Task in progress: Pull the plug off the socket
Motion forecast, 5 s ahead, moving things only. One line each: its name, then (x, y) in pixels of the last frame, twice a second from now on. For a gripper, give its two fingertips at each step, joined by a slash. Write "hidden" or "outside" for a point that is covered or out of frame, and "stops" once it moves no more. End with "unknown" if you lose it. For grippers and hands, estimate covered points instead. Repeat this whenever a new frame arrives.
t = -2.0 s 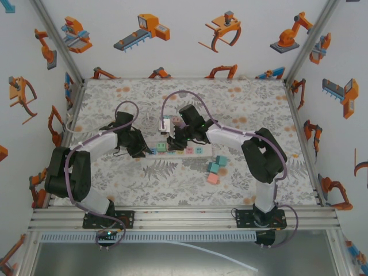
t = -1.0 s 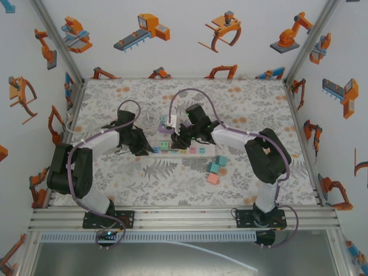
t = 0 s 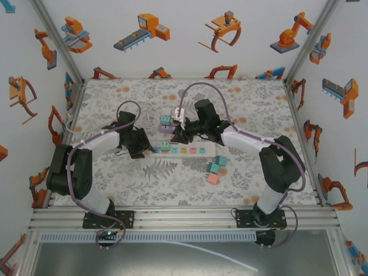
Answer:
pinkish-brown cube plug: (175, 139) (181, 131) (185, 139) (189, 156) (193, 164) (195, 165) (197, 166) stops
robot's left gripper: (141, 149)/(150, 144) (133, 145)/(146, 138) (129, 133)/(146, 128) (141, 134)/(155, 133) (145, 135)/(160, 136) (145, 135)/(160, 135) (143, 135)/(159, 135) (138, 135)/(155, 135) (125, 137)/(143, 132) (126, 147)/(143, 139) (127, 152)/(144, 143)
robot's right gripper: (167, 135)/(168, 129) (178, 120)/(182, 116) (193, 121)/(197, 122) (193, 141)/(197, 143) (196, 152)/(201, 154) (197, 151)/(201, 153) (200, 151)/(206, 154) (202, 147)/(210, 149) (195, 134)/(204, 128) (165, 127)/(172, 116) (155, 135)/(160, 124)

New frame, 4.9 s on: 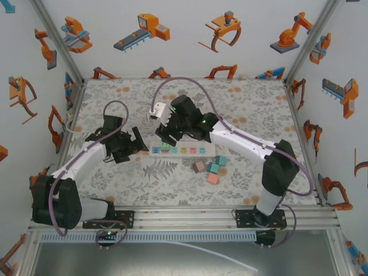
green cube plug: (165, 146) (165, 146) (165, 146) (165, 146) (164, 147) (164, 147) (164, 147) (162, 144) (161, 142) (164, 129) (180, 134)
robot's left gripper: (127, 151)/(144, 142) (128, 153)/(145, 144) (131, 153)/(145, 144) (134, 153)/(146, 145) (137, 153)/(148, 145) (141, 153)/(148, 147) (143, 151)/(148, 147) (143, 151)/(148, 147) (143, 151)/(148, 146) (134, 150)/(145, 143) (138, 138)/(152, 135)
robot's right gripper: (156, 134)/(161, 123) (154, 142)/(158, 132) (153, 143)/(155, 136) (153, 143)/(155, 138) (157, 147)/(158, 141) (156, 147)/(158, 141) (157, 147)/(158, 141) (156, 146)/(157, 140) (153, 141)/(154, 135) (158, 125)/(162, 120) (179, 128)/(184, 126)

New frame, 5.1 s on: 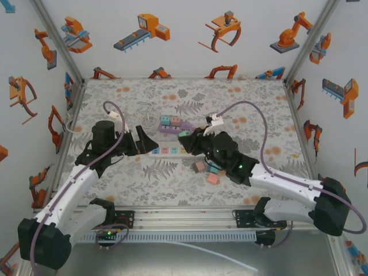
green cube plug: (184, 136) (191, 166) (196, 178) stops
robot's left gripper: (140, 138)/(153, 136) (142, 137)/(155, 136) (142, 137)/(156, 136) (145, 138)/(158, 138) (145, 138)/(158, 138) (140, 136)/(155, 136) (128, 132)/(146, 129) (128, 121)/(145, 114) (136, 117)/(151, 109) (140, 122)/(154, 114) (144, 126)/(156, 119)
robot's right gripper: (184, 129)/(189, 128) (191, 155)/(197, 156) (196, 168)/(201, 170) (195, 169)/(200, 171) (196, 169)/(204, 173) (198, 164)/(208, 168) (184, 145)/(196, 138) (169, 131)/(175, 117) (167, 117)/(172, 105) (165, 118)/(170, 107) (167, 119)/(169, 112)

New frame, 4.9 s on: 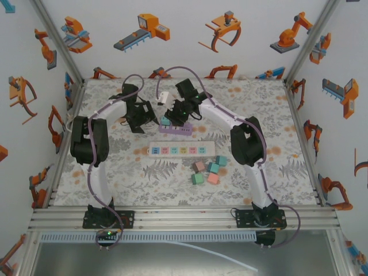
robot's left gripper: (143, 125)/(156, 118) (146, 127)/(157, 120) (147, 127)/(158, 121) (147, 127)/(158, 121) (148, 127)/(158, 122) (148, 127)/(158, 122) (148, 127)/(158, 122) stops

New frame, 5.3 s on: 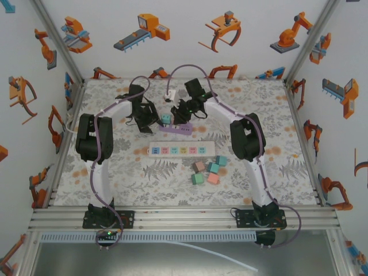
pinkish-brown cube plug: (177, 120) (176, 116) (175, 112) (173, 108) (182, 101) (193, 122) (182, 152) (176, 168) (181, 170) (182, 170) (184, 170)
robot's left gripper: (151, 126)/(160, 121) (150, 126)/(159, 121) (150, 125)/(159, 121) (147, 126)/(158, 120) (136, 121)/(151, 115) (154, 117)/(168, 118) (155, 135)/(167, 142) (130, 148)/(149, 150) (128, 149)/(147, 151) (128, 149)/(148, 150) (125, 146)/(146, 143)
robot's right gripper: (168, 117)/(170, 113) (168, 117)/(170, 113) (167, 108)/(169, 103) (166, 102)/(168, 98) (179, 90)/(184, 88) (205, 107)/(209, 108) (176, 142)/(180, 142) (174, 157)/(178, 157) (178, 160)/(183, 160) (181, 159)/(189, 159) (186, 146)/(195, 144)

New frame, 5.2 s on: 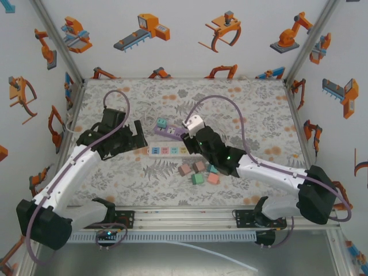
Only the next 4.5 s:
robot's left gripper: (123, 140)/(143, 135) (122, 125)/(139, 117) (128, 124)/(144, 115) (133, 131)/(147, 121) (138, 133)/(150, 123) (141, 132)/(151, 122) (143, 131)/(151, 123) (146, 130)/(152, 125) stops
robot's right gripper: (183, 132)/(192, 126) (161, 107)/(170, 95) (154, 108)/(162, 98) (153, 118)/(159, 110) (152, 117)/(156, 111) (152, 119)/(156, 113) stops

